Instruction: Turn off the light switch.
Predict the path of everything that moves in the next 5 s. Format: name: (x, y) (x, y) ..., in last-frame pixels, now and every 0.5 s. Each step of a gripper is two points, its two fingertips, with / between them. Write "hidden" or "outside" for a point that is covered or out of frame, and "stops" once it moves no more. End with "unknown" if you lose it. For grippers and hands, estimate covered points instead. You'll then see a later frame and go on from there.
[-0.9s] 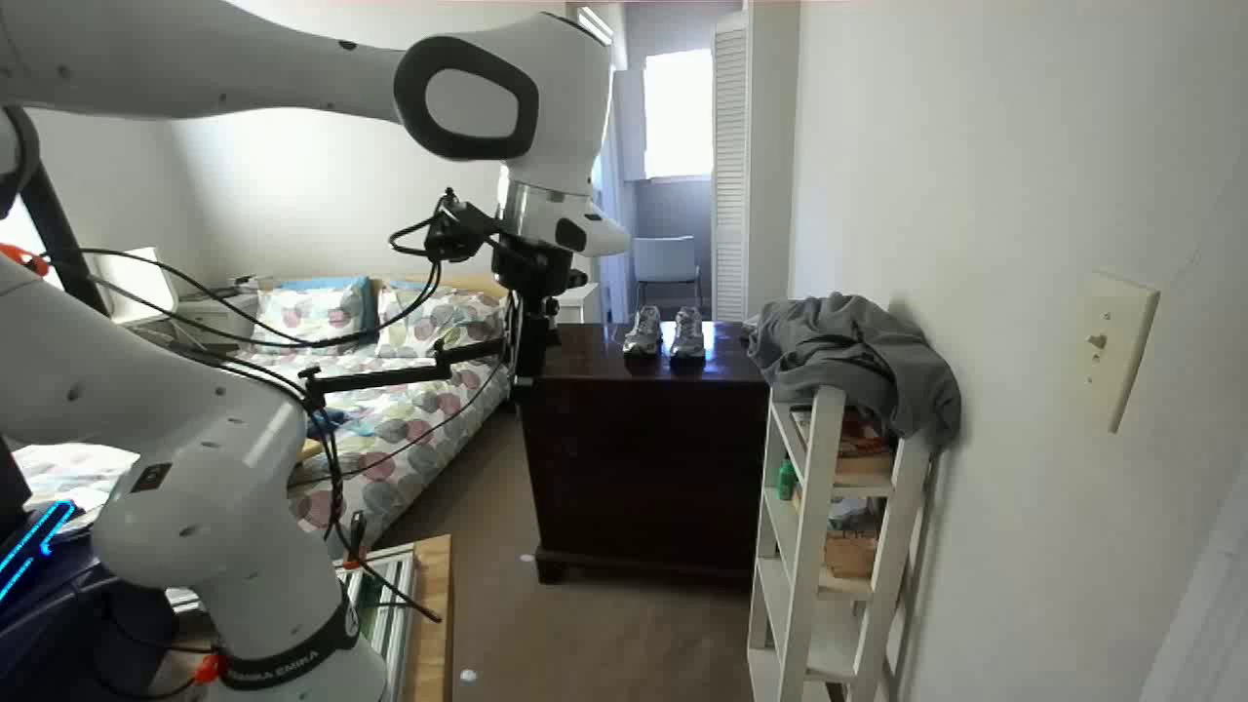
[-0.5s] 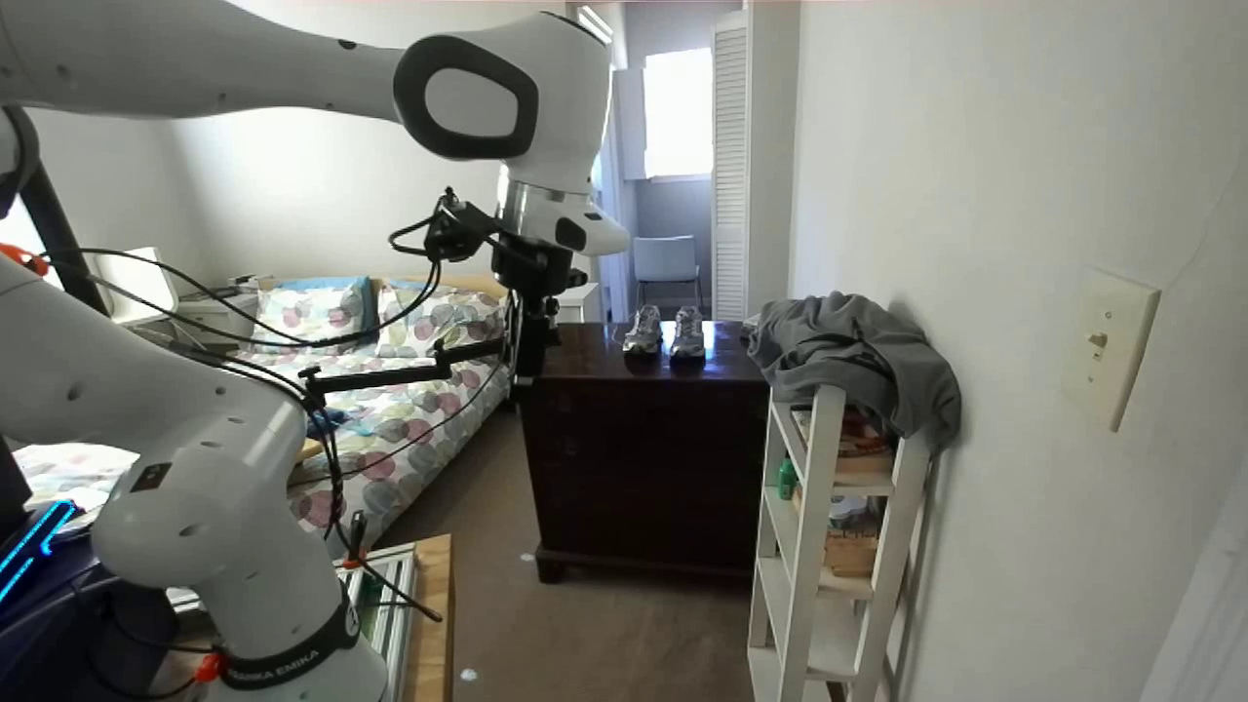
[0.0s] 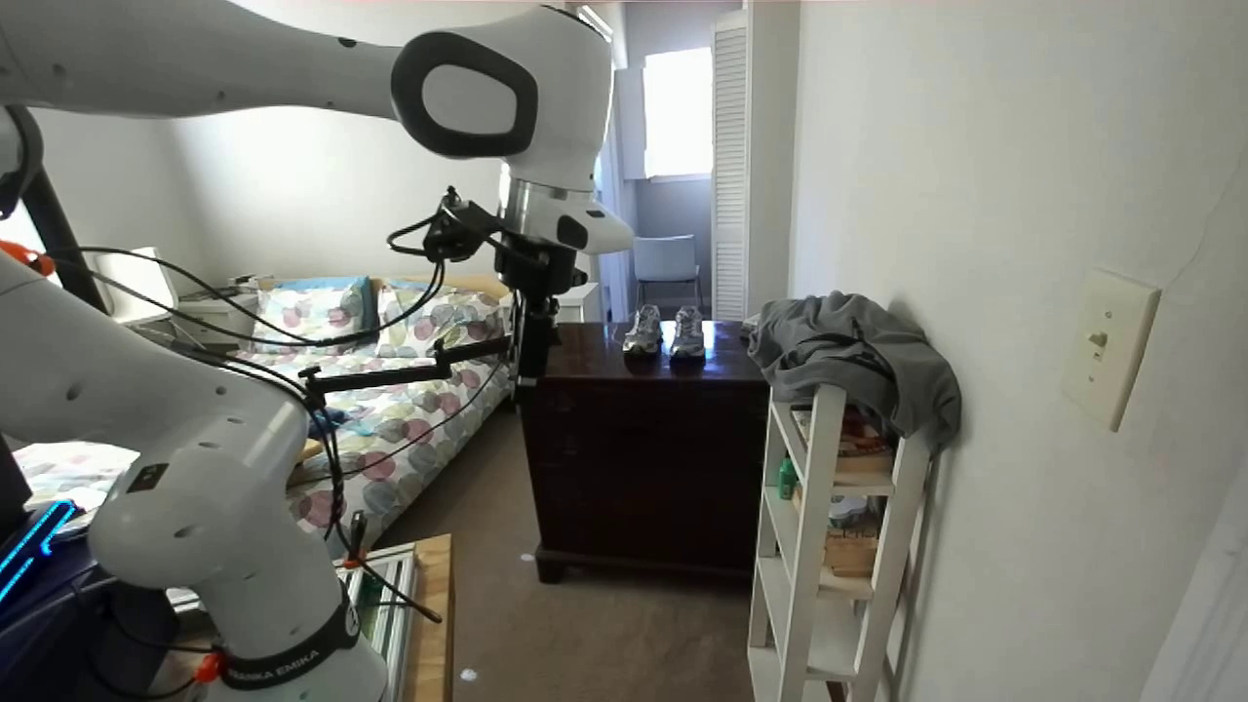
gripper: (523, 403)/(519, 366) (557, 398)/(557, 361) (611, 383)/(615, 349) (720, 345)/(720, 318) (844, 271)/(824, 256) (939, 250)/(903, 239) (948, 247)/(910, 237) (979, 268)/(935, 253) (1021, 300)/(985, 286) (1038, 302)/(1030, 299) (1056, 312)/(1055, 311)

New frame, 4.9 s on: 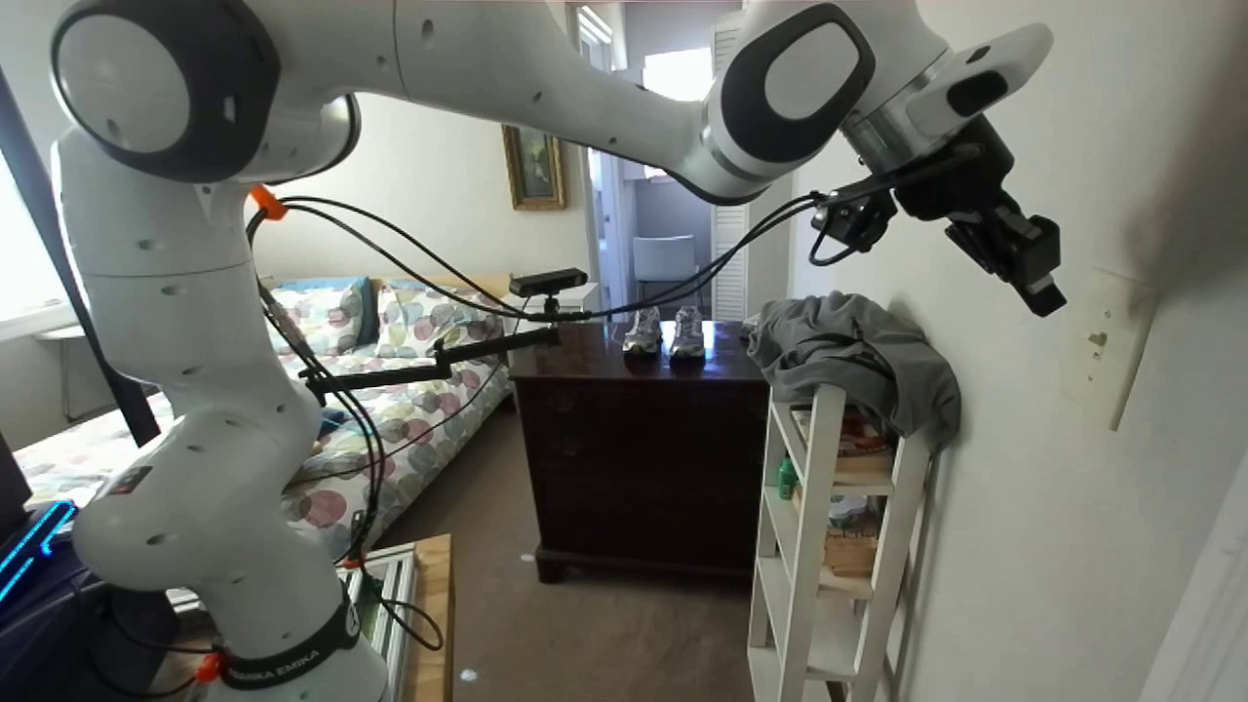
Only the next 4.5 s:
gripper: (1051, 310)/(1051, 310) (1076, 319)/(1075, 319) (1081, 328)/(1080, 327) (1087, 333)/(1087, 332) (1087, 337)/(1086, 337) (1073, 360)/(1072, 360) (990, 337)/(989, 337) (850, 294)/(850, 294) (793, 304)/(784, 300) (809, 312)/(774, 300)

